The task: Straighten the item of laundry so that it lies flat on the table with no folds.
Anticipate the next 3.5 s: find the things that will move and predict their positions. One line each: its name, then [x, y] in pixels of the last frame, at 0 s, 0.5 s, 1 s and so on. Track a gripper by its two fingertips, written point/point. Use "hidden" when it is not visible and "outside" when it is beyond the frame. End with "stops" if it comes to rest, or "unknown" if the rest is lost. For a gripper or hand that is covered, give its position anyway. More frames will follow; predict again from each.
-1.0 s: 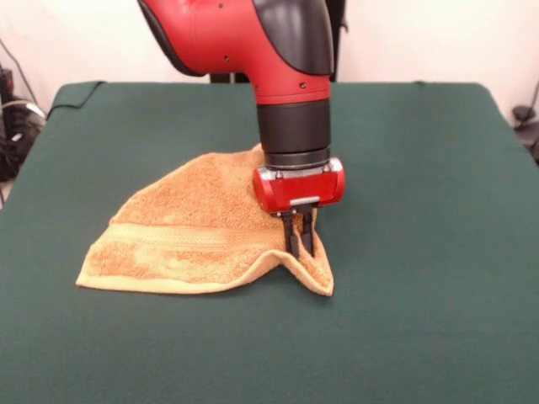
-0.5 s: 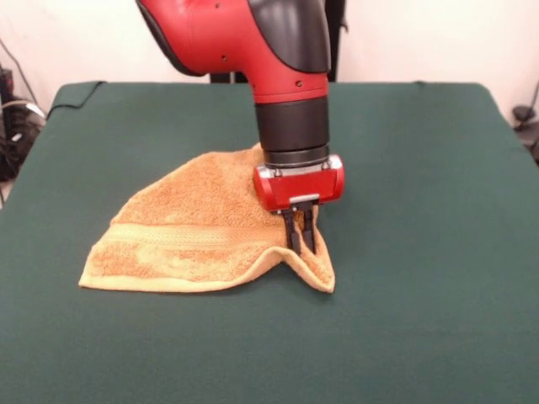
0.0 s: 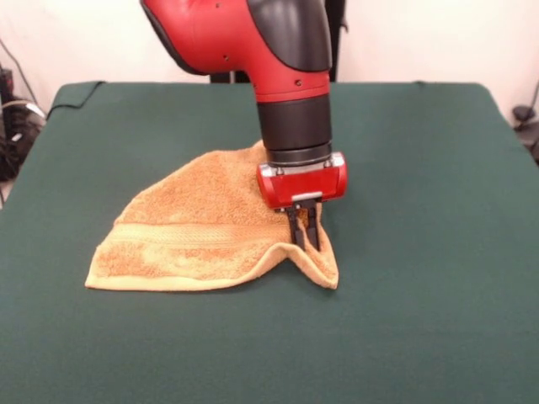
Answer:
orange towel: [220, 224] [220, 224] [222, 224] [224, 223] [235, 224] [255, 225] [266, 224] [280, 223]
gripper: [311, 252]/[311, 252] [311, 252]/[311, 252] [312, 251]/[312, 251] [314, 253]/[314, 253] [325, 260]/[325, 260] [339, 268]/[339, 268] [349, 270]/[349, 270] [365, 270]/[365, 270]

